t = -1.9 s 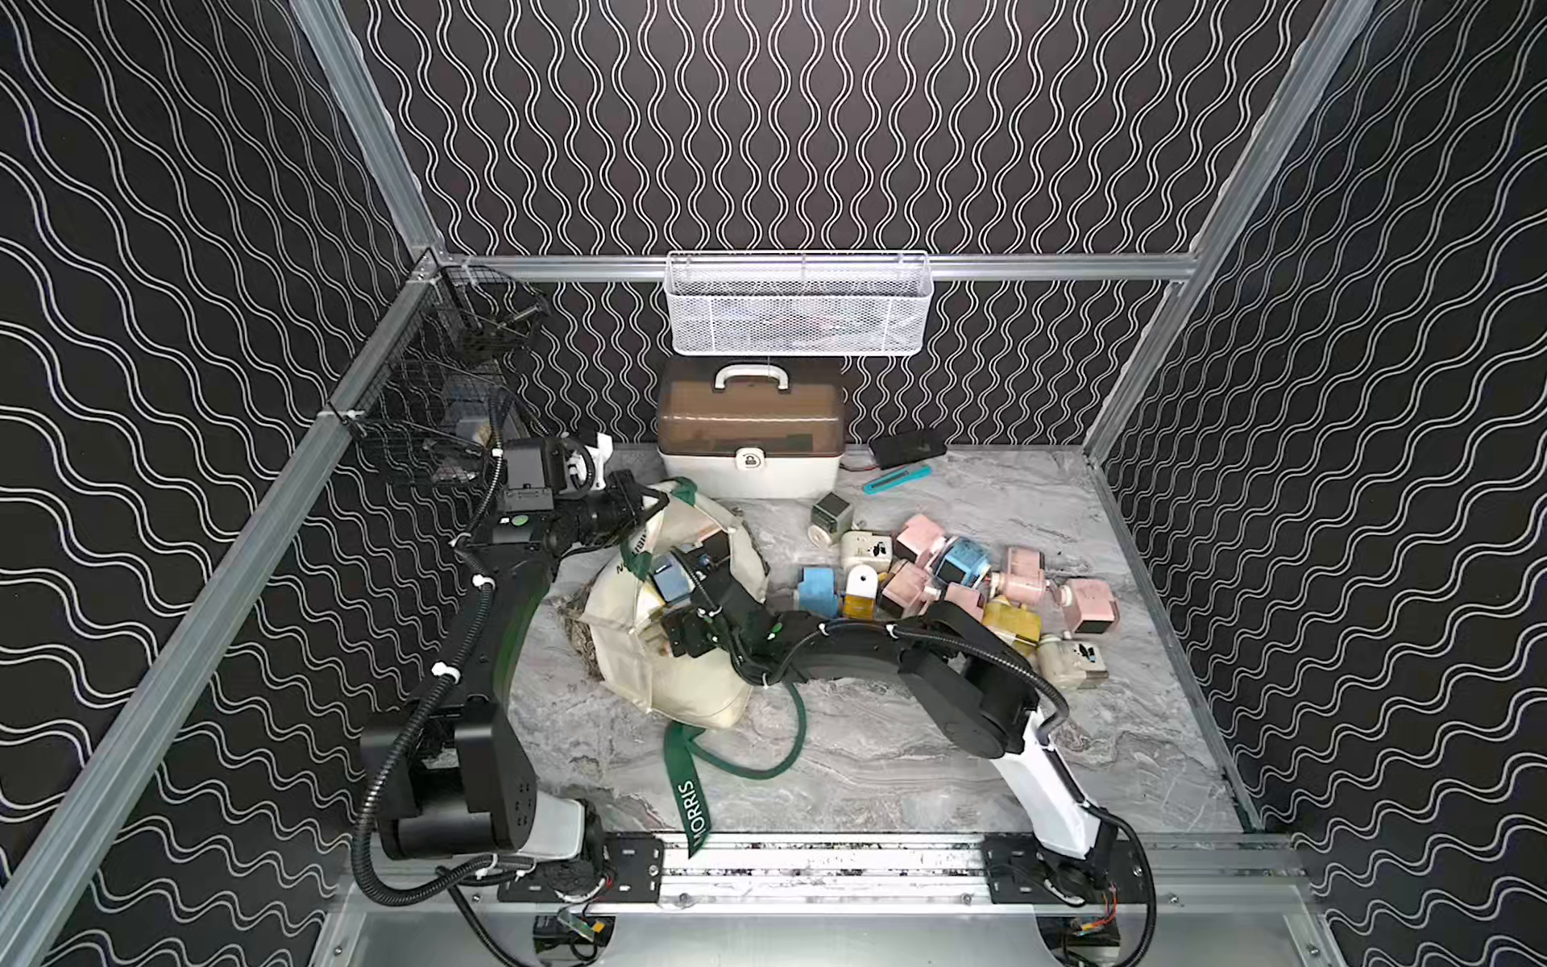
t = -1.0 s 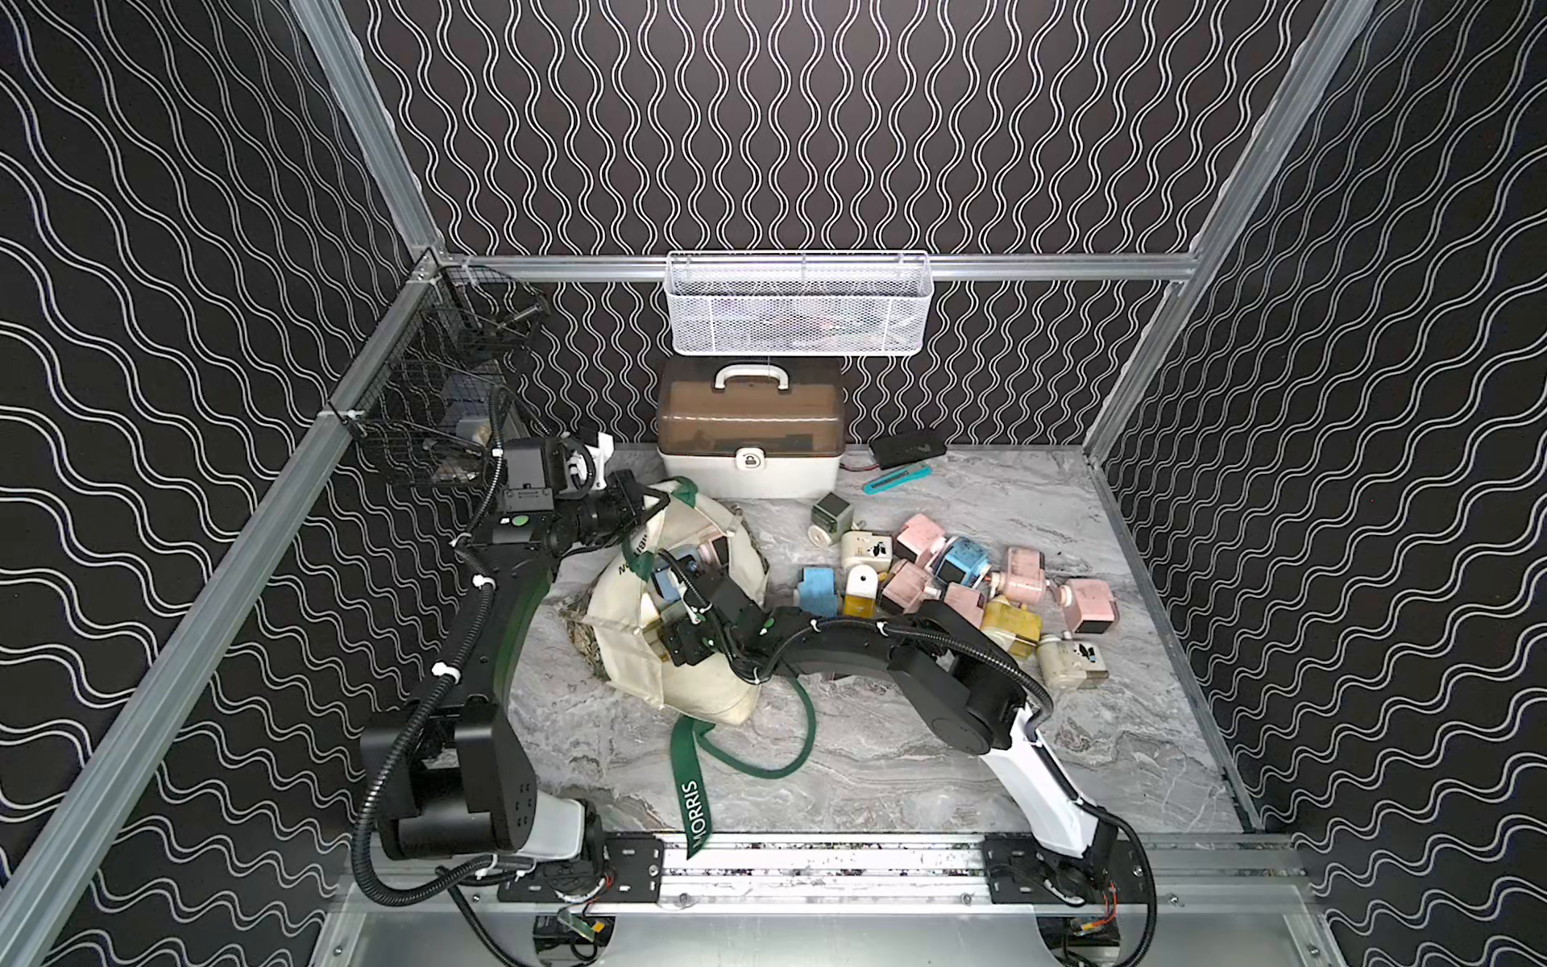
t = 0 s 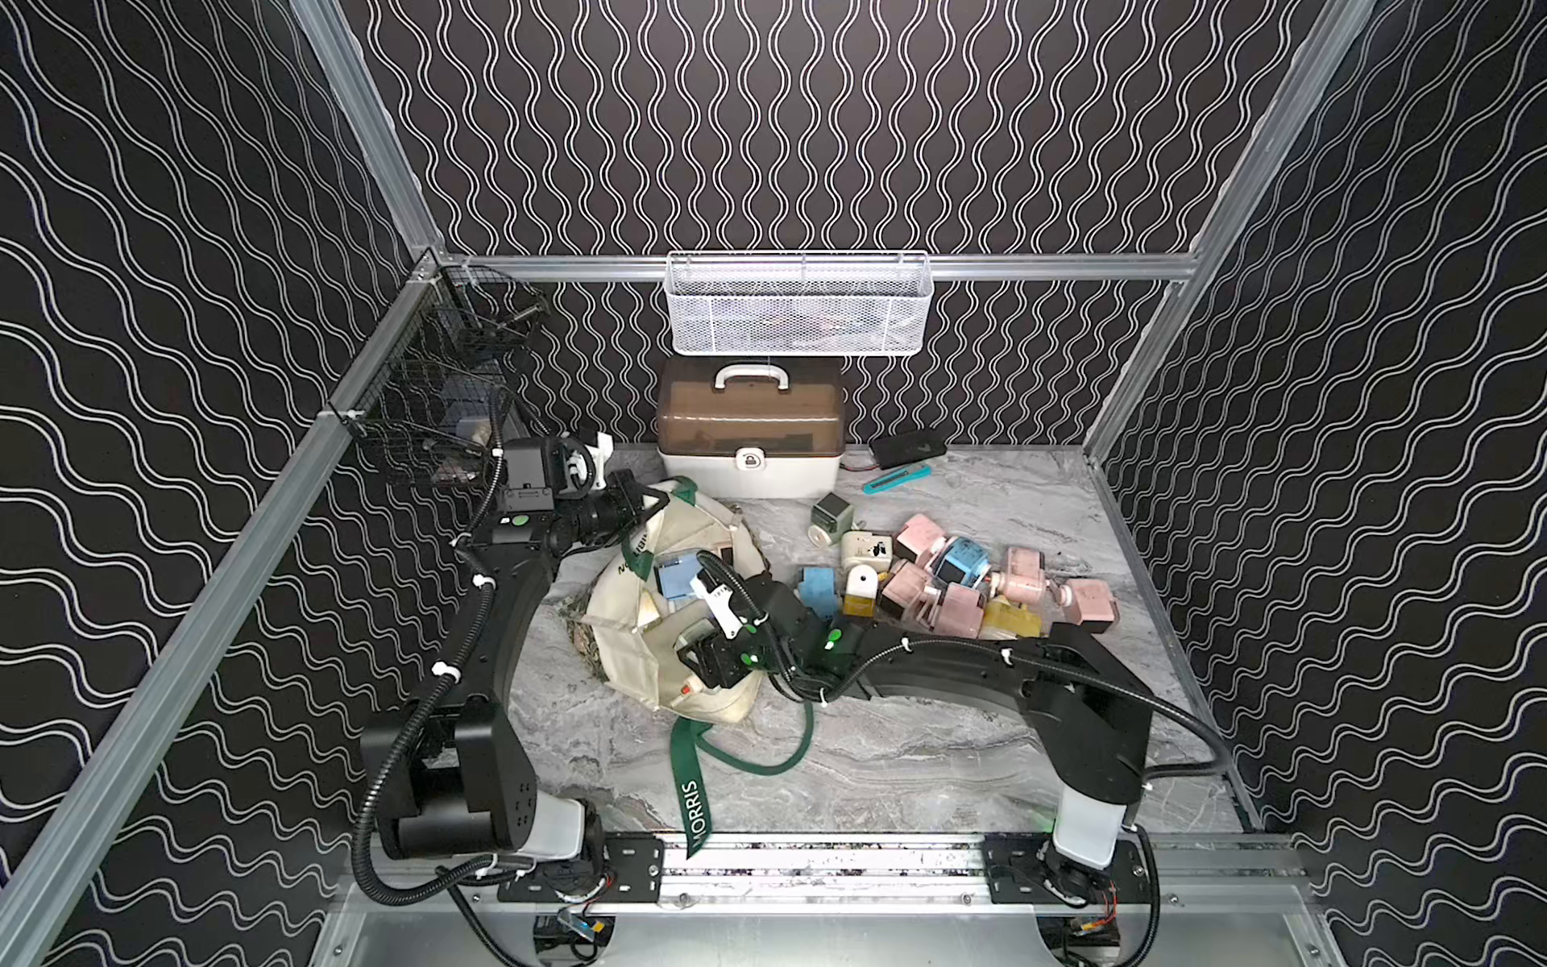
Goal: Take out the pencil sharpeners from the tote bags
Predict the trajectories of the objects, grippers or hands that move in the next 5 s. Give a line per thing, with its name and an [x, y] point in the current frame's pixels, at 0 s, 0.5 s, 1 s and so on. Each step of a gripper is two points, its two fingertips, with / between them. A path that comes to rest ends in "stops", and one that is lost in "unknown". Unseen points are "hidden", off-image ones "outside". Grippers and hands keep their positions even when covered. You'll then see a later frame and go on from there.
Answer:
pale green pencil sharpener: [694, 629] [761, 643] [824, 646] [887, 650] [901, 650] [904, 650] [904, 650] [904, 650] [904, 650] hidden hidden
robot's right gripper: [679, 655]/[711, 632] [743, 656]/[777, 633] [886, 634]/[929, 635] [891, 643]/[932, 647] [873, 632]/[929, 637] [813, 637]/[874, 626] [707, 688]/[755, 662] [691, 645]/[736, 627] [705, 621]/[757, 607] [714, 611]/[751, 601] [710, 624]/[744, 610]

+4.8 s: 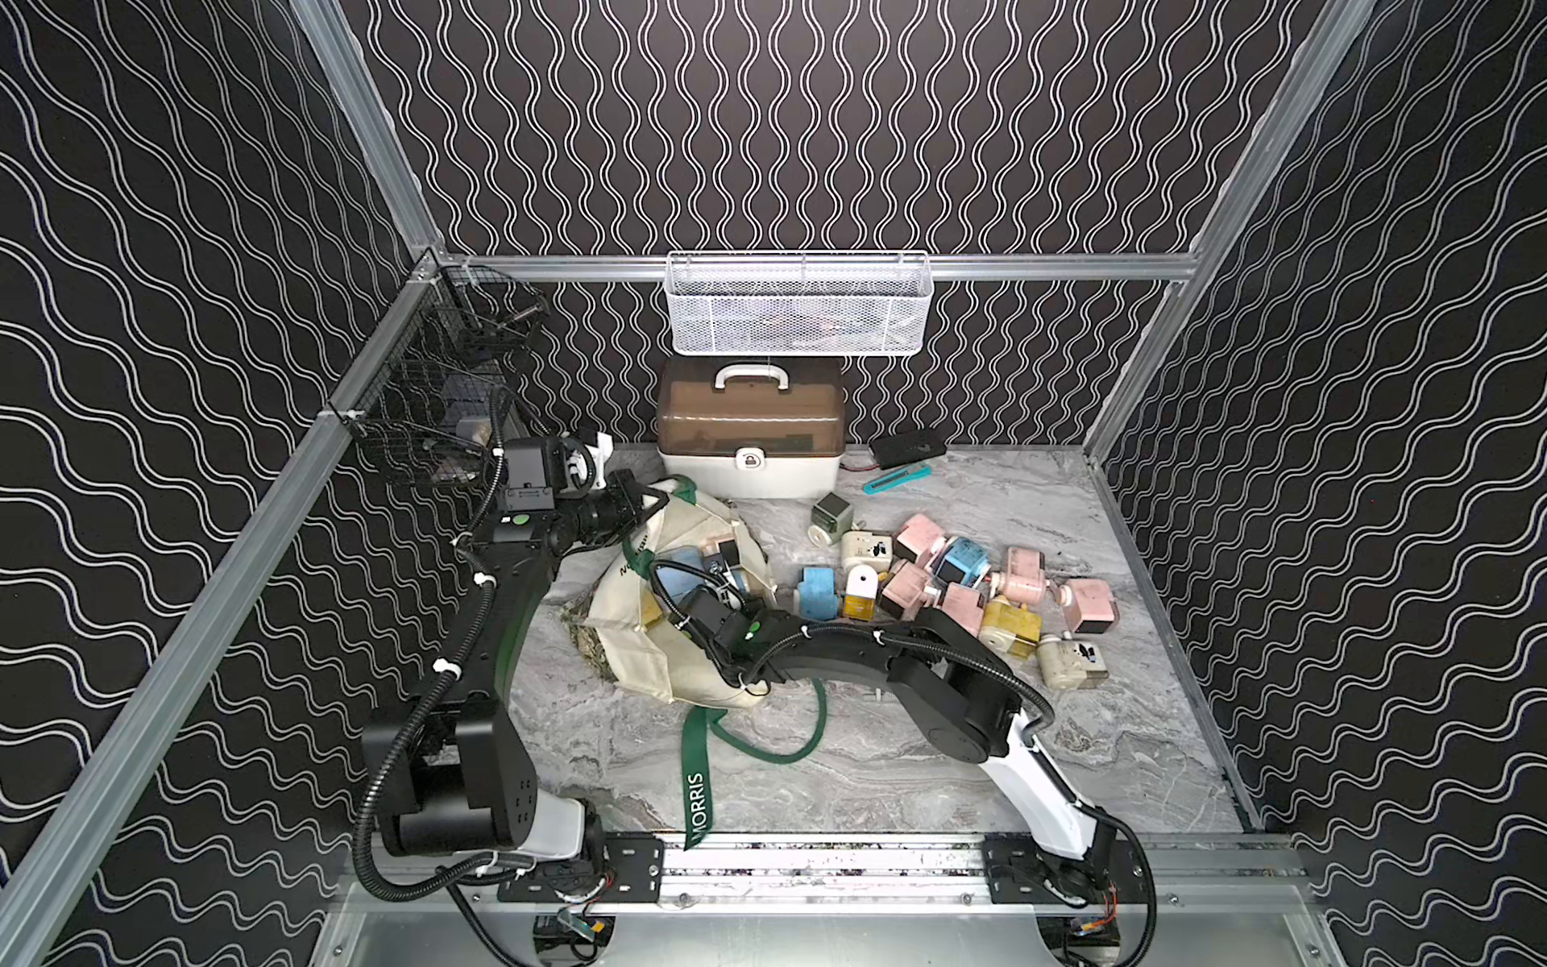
bright blue pencil sharpener: hidden hidden [699, 612] [747, 612] [882, 621] [979, 633] [972, 645] hidden hidden [957, 653] [957, 653]
robot's right gripper: [714, 615]/[748, 603] [706, 634]/[741, 618] [691, 644]/[725, 625] [740, 640]/[775, 621] [867, 642]/[909, 639] [957, 648]/[999, 663] [948, 657]/[987, 672] [927, 658]/[980, 676] [905, 635]/[963, 650] [773, 678]/[821, 654] [703, 685]/[741, 655]

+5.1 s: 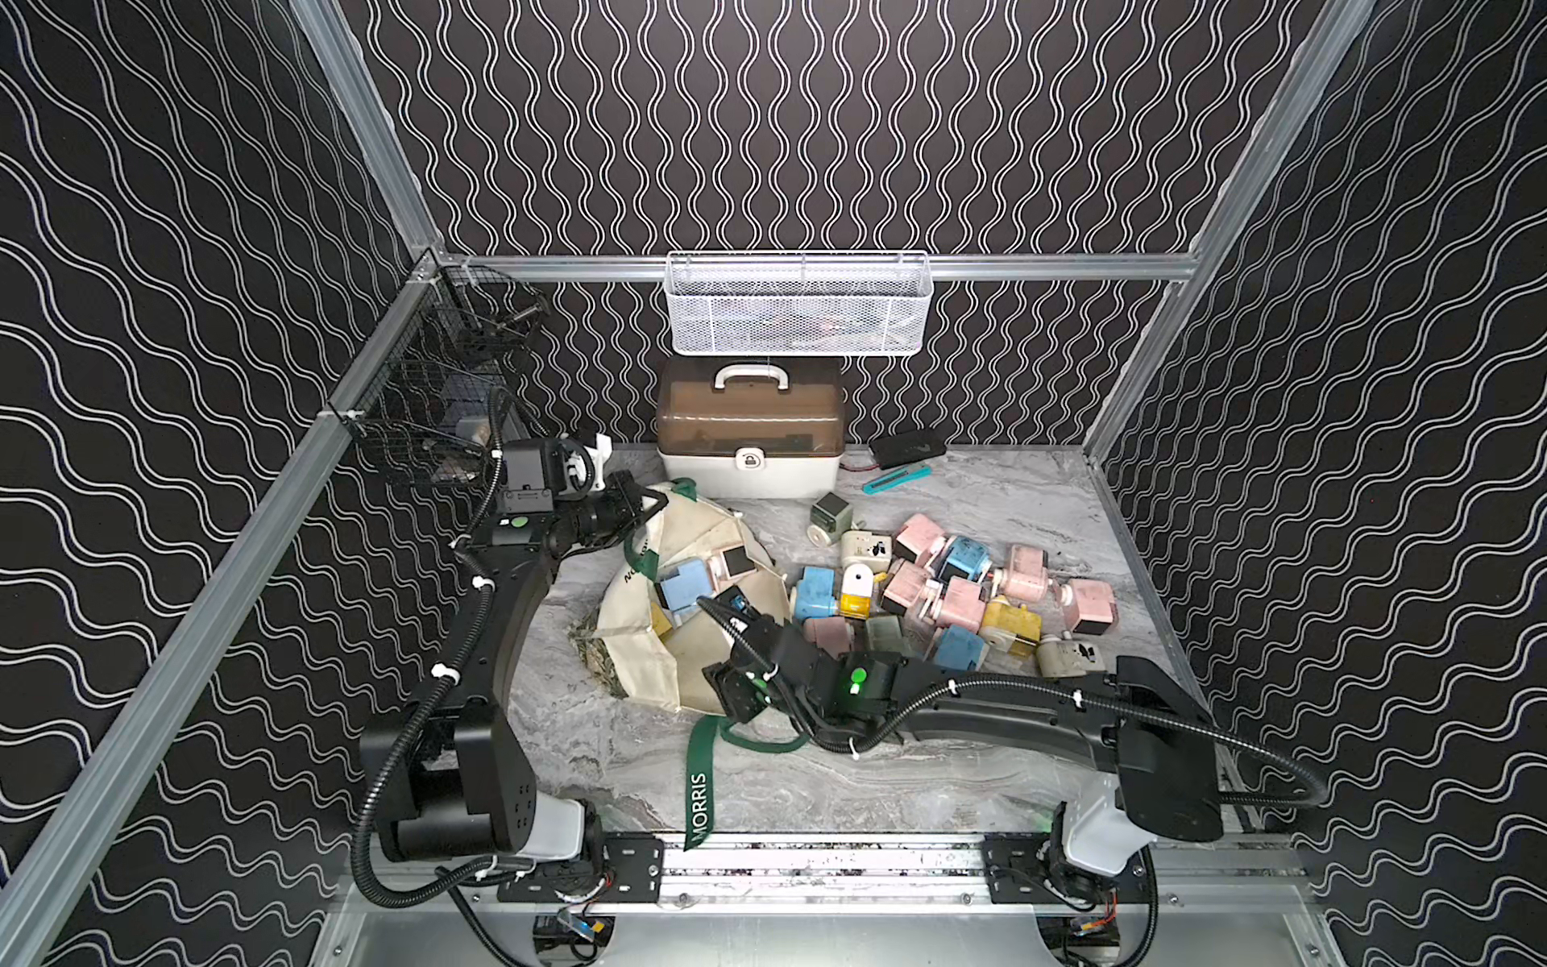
robot's right gripper: [706, 672]/[741, 646] [677, 677]/[706, 655] [639, 697]/[675, 656] [665, 633]/[713, 603] [638, 641]/[682, 613] [618, 626]/[656, 604] [665, 601]/[700, 588] [650, 603]/[696, 583] [670, 584]/[720, 575] [662, 588]/[700, 578] [674, 613]/[702, 598]

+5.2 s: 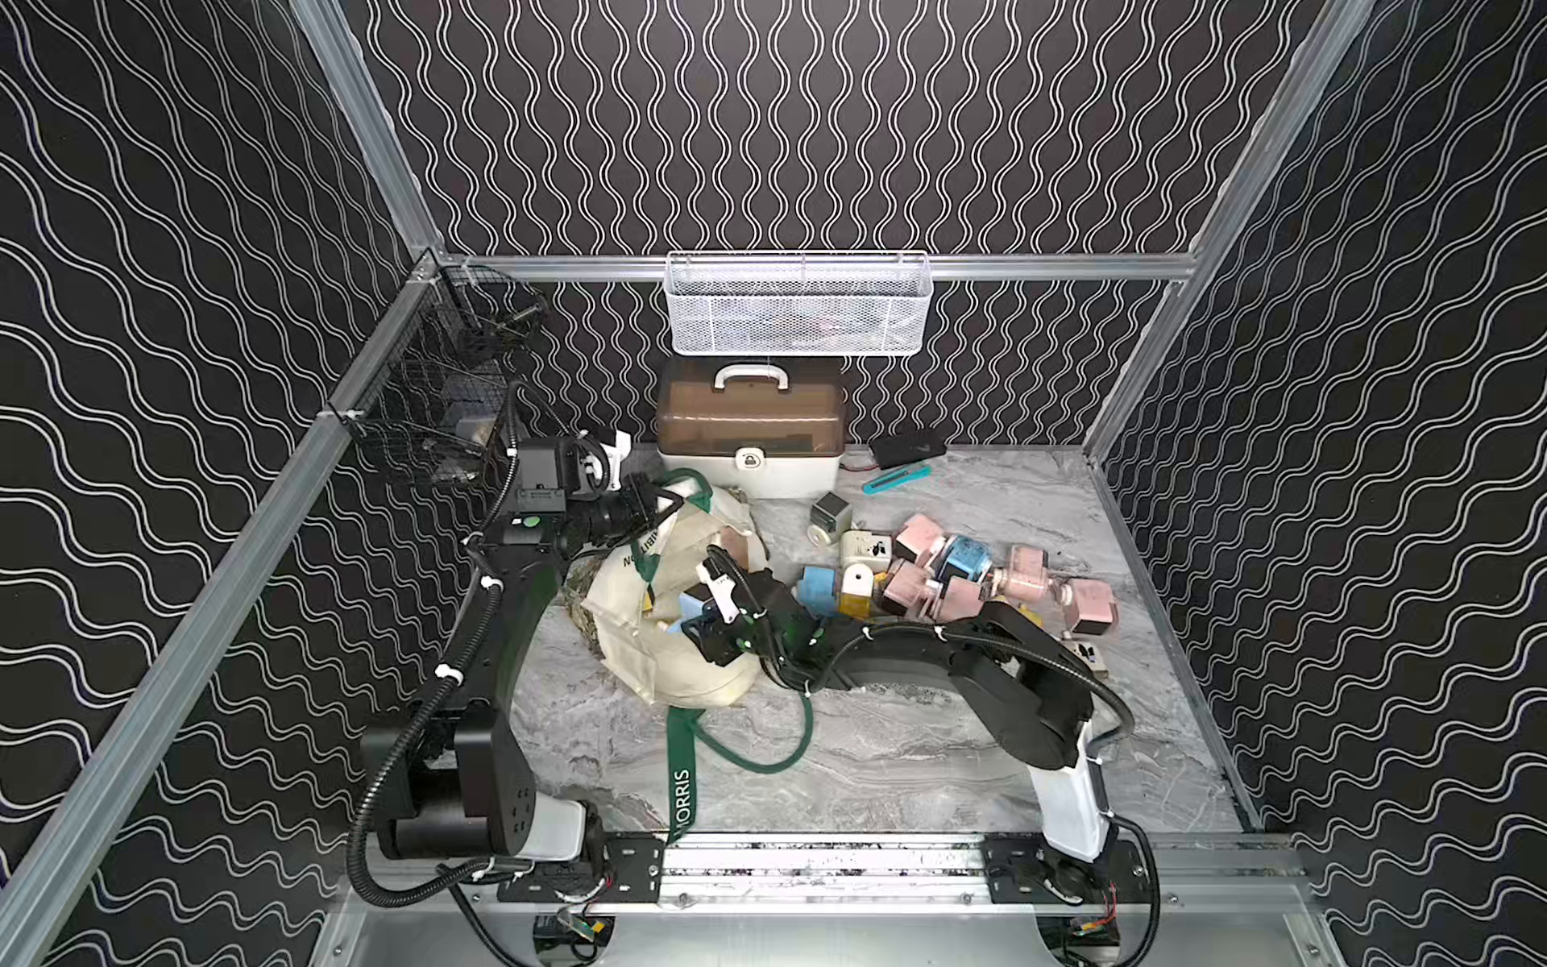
bright blue pencil sharpener: hidden hidden hidden [955, 650] [949, 646] [926, 630] [916, 626] [916, 626] [916, 626] [916, 626] hidden
pale blue pencil sharpener: [696, 604] [836, 618] [976, 631] hidden hidden hidden hidden [962, 660] [962, 660] hidden hidden
robot's right gripper: [683, 627]/[709, 610] [750, 664]/[778, 646] [916, 643]/[953, 650] [1015, 648]/[1048, 674] [1010, 664]/[1039, 693] [952, 647]/[994, 677] [946, 622]/[998, 656] [820, 642]/[877, 635] [699, 668]/[746, 644] [702, 603]/[750, 594] [697, 587]/[751, 581]

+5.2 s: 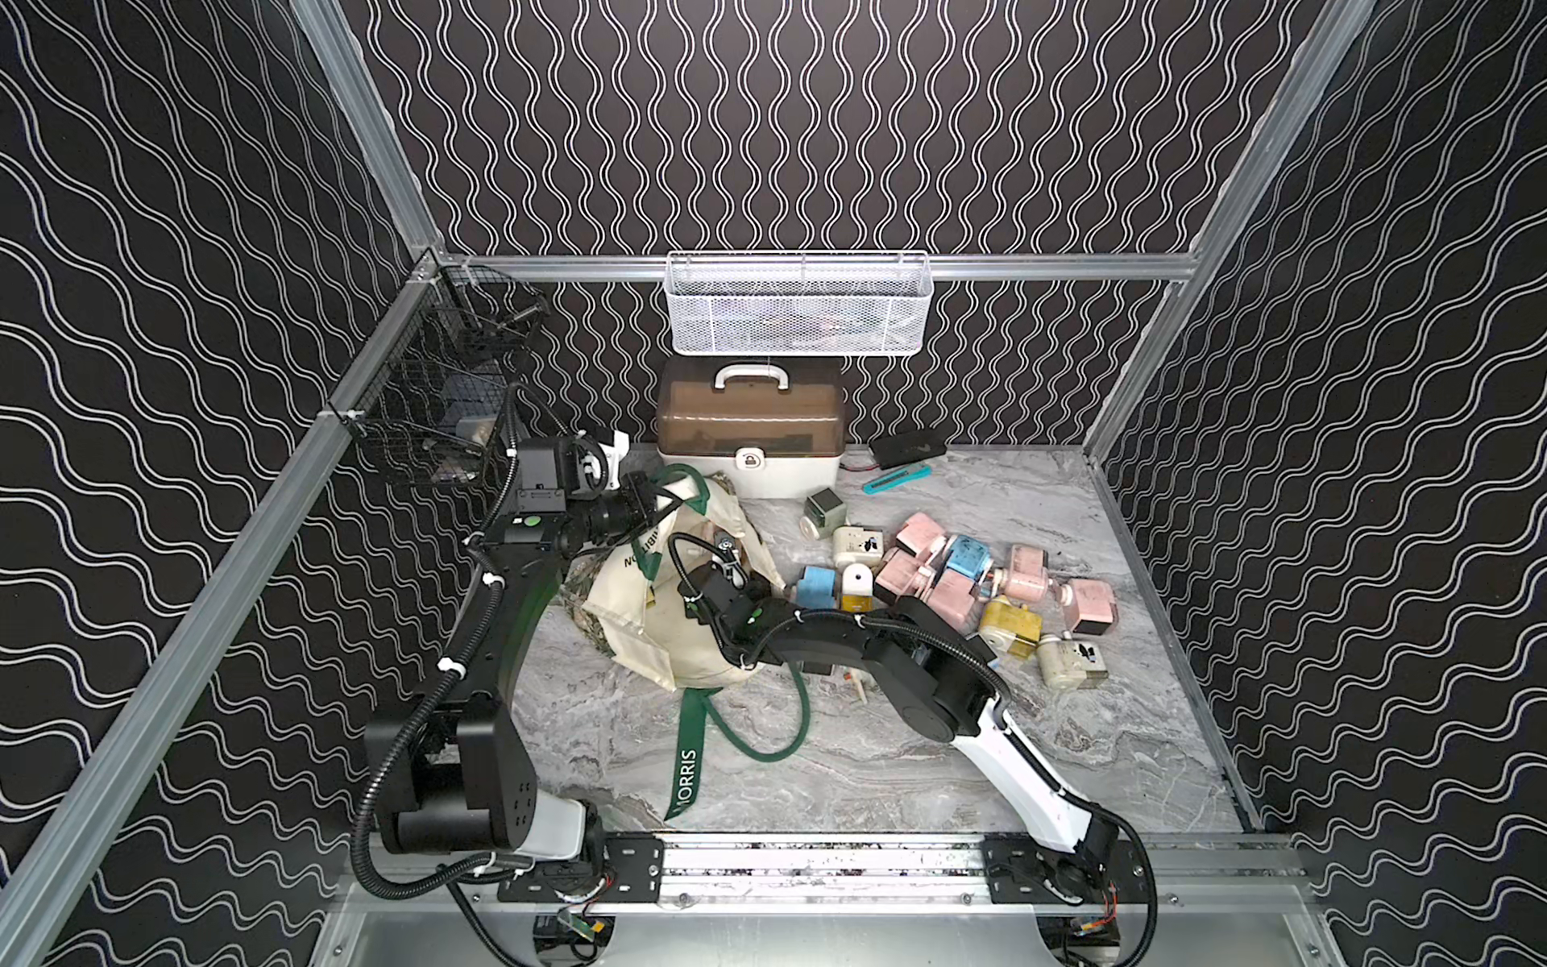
pink and black pencil sharpener: [725, 546] [716, 542] [706, 542] hidden [701, 563] [706, 582] [766, 607] [946, 634] [1048, 655] [1041, 661] hidden
robot's right gripper: [697, 580]/[750, 574] [695, 565]/[742, 555] [681, 568]/[724, 550] [687, 553]/[726, 540] [685, 575]/[724, 558] [677, 607]/[716, 582] [744, 621]/[789, 599] [914, 621]/[968, 632] [1016, 635]/[1061, 671] [1010, 651]/[1049, 689] [1000, 643]/[1047, 687]

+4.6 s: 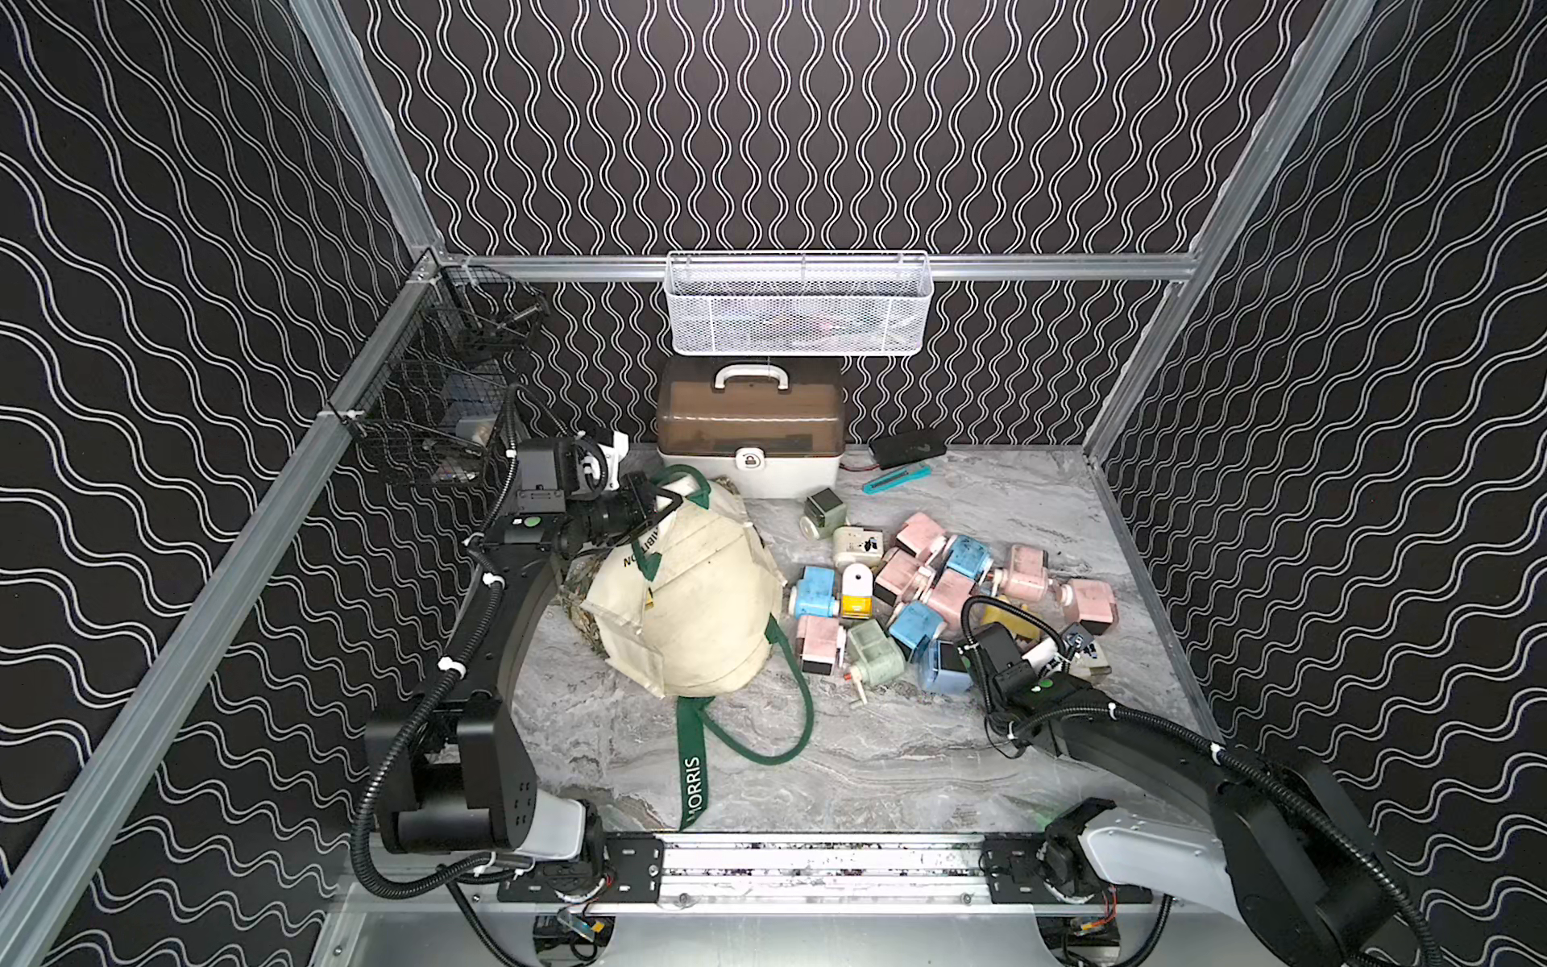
robot's right gripper: [1006, 650]/[1045, 687] [1000, 640]/[1047, 684] [959, 609]/[1014, 640] [829, 651]/[880, 635] [716, 677]/[756, 643] [672, 653]/[711, 623] [636, 689]/[669, 643] [654, 641]/[692, 603] [628, 628]/[663, 590] [667, 588]/[710, 567] [649, 618]/[686, 582]

